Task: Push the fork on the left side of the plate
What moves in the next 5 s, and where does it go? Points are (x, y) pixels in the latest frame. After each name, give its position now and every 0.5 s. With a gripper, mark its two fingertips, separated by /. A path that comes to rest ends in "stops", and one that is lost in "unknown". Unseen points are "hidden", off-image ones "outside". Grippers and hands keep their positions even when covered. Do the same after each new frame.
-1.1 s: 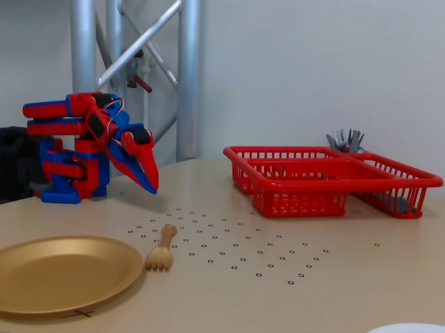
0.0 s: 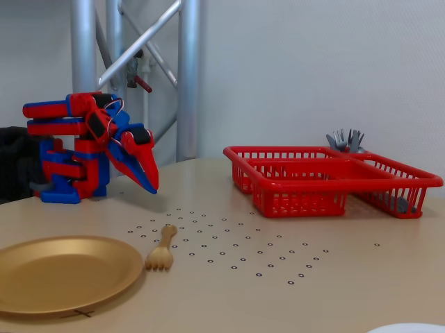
wooden fork: (163, 248) (163, 248) (163, 248) (163, 248) (163, 248) (163, 248) (162, 248) (159, 248) (156, 249) (152, 250) (147, 251)
gripper: (158, 199)/(158, 199) (158, 199)/(158, 199) (157, 199)/(157, 199) (176, 197)/(176, 197) (197, 206)/(197, 206) (197, 226)/(197, 226) (196, 227)/(196, 227) (182, 231)/(182, 231) (163, 231)/(163, 231) (149, 231)/(149, 231) (141, 233)/(141, 233)

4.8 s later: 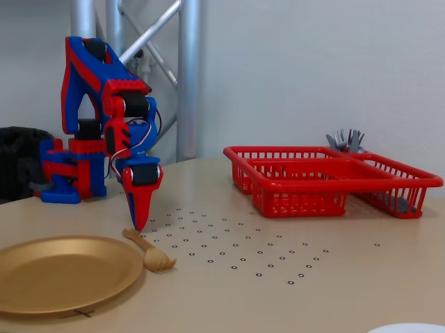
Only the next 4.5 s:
wooden fork: (149, 250) (145, 251) (141, 252) stops
gripper: (143, 232)/(143, 232) (135, 235)/(135, 235) (129, 238)/(128, 238) (119, 241)/(119, 241) (148, 201)/(148, 201) (171, 170)/(170, 170) (171, 185)/(171, 185) (157, 199)/(157, 199) stops

